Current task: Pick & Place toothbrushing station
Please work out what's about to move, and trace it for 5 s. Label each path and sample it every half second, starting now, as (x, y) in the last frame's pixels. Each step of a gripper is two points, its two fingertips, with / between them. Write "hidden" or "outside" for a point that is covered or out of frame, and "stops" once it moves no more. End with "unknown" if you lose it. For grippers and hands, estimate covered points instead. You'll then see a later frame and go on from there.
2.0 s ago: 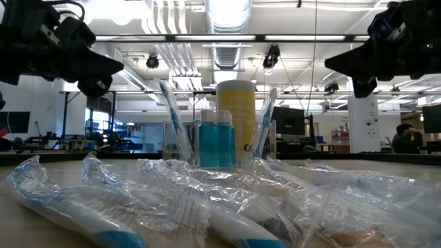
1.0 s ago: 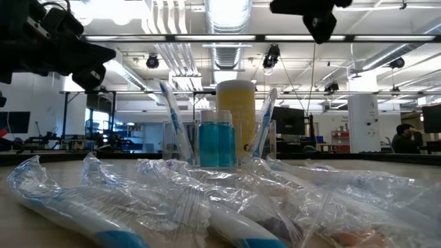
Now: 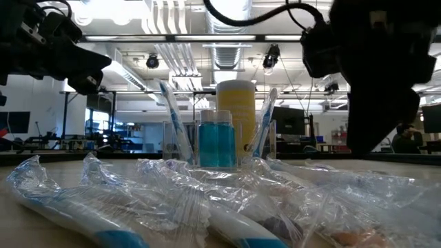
wrapped purple toothbrush: (362, 179) (362, 179) (362, 179) (365, 177) (371, 174) (352, 101) (275, 32) (250, 54) (249, 92) (251, 104) (256, 111)
robot's left gripper: (108, 68)/(108, 67) (105, 76)/(105, 76) (105, 76)/(104, 76) (105, 76)/(104, 76) (105, 76)/(104, 76) (105, 76)/(104, 76) (105, 79)/(104, 78) (108, 78)/(108, 77) stops
robot's right gripper: (349, 148)/(353, 157) (326, 157)/(345, 167) (333, 151)/(351, 154) (347, 197)/(363, 195) (365, 193)/(366, 192) (319, 105)/(319, 105) outside (262, 39)/(262, 39) (248, 75)/(248, 75) (254, 85)/(254, 85) (255, 97)/(255, 97)

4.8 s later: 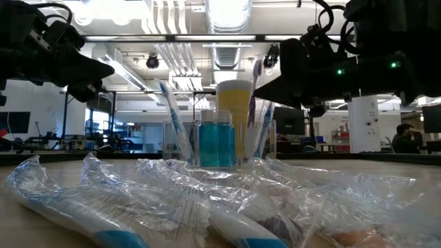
wrapped purple toothbrush: (252, 110) (262, 111) (272, 112) stops
wrapped blue toothbrush: (355, 189) (355, 189) (355, 189) (355, 189) (355, 189) (355, 189) (355, 189) (357, 190) (366, 192) (361, 169) (273, 93)
robot's left gripper: (111, 77)/(110, 76) (111, 77)/(110, 76) (111, 60)/(111, 60) (107, 53)/(107, 53) (113, 68)/(113, 67) (111, 67)/(111, 66) (105, 69)/(105, 69) (105, 70)/(104, 69) (104, 70)/(103, 70) (104, 70)/(103, 70) (113, 45)/(110, 43)
robot's right gripper: (254, 94)/(255, 94) (253, 93)/(256, 95) (264, 33)/(270, 41) (282, 35)/(283, 37) (282, 41)/(282, 42) (313, 71)/(313, 71) (296, 102)/(297, 104) (280, 152)/(299, 158) (302, 185)/(317, 183) (311, 178)/(311, 178) (241, 44)/(241, 45)

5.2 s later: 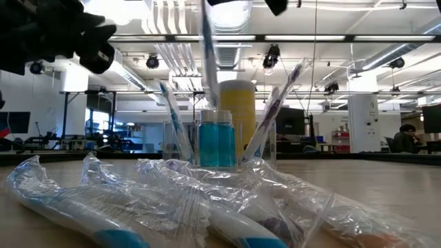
wrapped blue toothbrush: (209, 45) (189, 25) (192, 28) (194, 31) (188, 36) (166, 53) (170, 79) (186, 102) (191, 113) (185, 114) (183, 114)
robot's left gripper: (117, 36)/(106, 27) (154, 26)/(134, 0) (194, 20)/outside (202, 14)/(195, 0) (193, 2)/outside (165, 19)/(165, 17) (174, 53)/(174, 52) (197, 87)/(198, 86) (198, 97)/(199, 96) (191, 84)/(195, 78) (163, 29)/(165, 19)
robot's right gripper: (210, 2)/(210, 2) outside outside outside outside outside outside (255, 15)/(255, 16) (253, 9)/(253, 9) stops

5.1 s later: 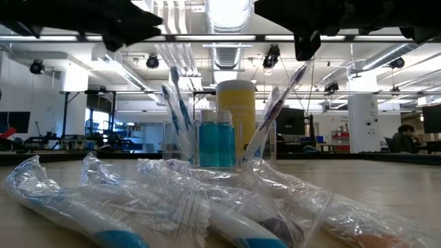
wrapped purple toothbrush: (276, 110) (276, 110) (275, 110) (273, 113) (267, 120) (268, 119) (268, 119) (268, 119) hidden hidden (268, 119)
wrapped orange toothbrush: (321, 205) (321, 205) (321, 205) (321, 205) (321, 205) (321, 205) (321, 205) (321, 205) (328, 208) (334, 187) (276, 127)
robot's left gripper: (156, 25)/(157, 15) (115, 22)/(111, 16) (103, 38)/(103, 38) (103, 34)/(103, 33) (102, 35)/(102, 35) (100, 36)/(99, 36) stops
robot's right gripper: (253, 9)/(253, 9) outside (272, 19)/(272, 19) (280, 81)/(280, 81) (270, 79)/(270, 79) (269, 33)/(269, 33) (264, 98)/(266, 101) (267, 144)/(284, 159) (240, 187)/(258, 188) (242, 185)/(247, 183) (209, 113)/(210, 114)

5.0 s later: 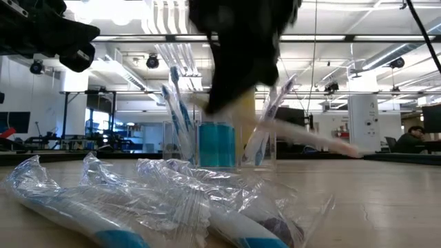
wrapped orange toothbrush: (276, 127) (267, 116) (258, 104) (249, 93) (247, 106) (249, 112) (250, 112) (249, 112) (250, 112) (251, 113) (253, 115)
robot's left gripper: (98, 39)/(97, 38) (98, 43)/(97, 42) (100, 49)/(99, 48) (103, 51)/(102, 51) stops
robot's right gripper: (209, 113)/(210, 114) outside (248, 12)/(248, 12) (243, 56)/(244, 57) (243, 73)/(243, 73) (245, 76)/(247, 77) (244, 60)/(255, 63) (266, 18)/(276, 21) (233, 39)/(234, 39) (254, 73)/(254, 73) (222, 3)/(222, 3)

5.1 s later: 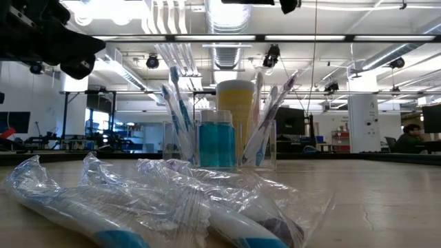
wrapped purple toothbrush: (236, 198) (236, 198) (236, 198) (236, 198) (244, 192) (254, 183) (211, 89) (181, 33) (173, 32) (165, 31) (161, 31)
wrapped blue toothbrush: (210, 208) (210, 208) (210, 208) (210, 208) (212, 209) (215, 209) (228, 208) (236, 207) stops
robot's left gripper: (103, 51)/(102, 50) (103, 52)/(102, 51) (96, 55)/(95, 54) (95, 57)/(94, 55) (96, 57)/(95, 56) (96, 57)/(95, 56) (96, 56)/(95, 55) (85, 28)/(81, 25) (109, 23)/(86, 1) (146, 30)/(126, 7) (174, 23)/outside
robot's right gripper: (222, 0)/(222, 0) (195, 30)/(197, 36) (171, 116)/(191, 128) (174, 143)/(194, 150) (177, 181)/(196, 182) (188, 179)/(193, 178) (186, 92)/(186, 92) outside outside outside outside

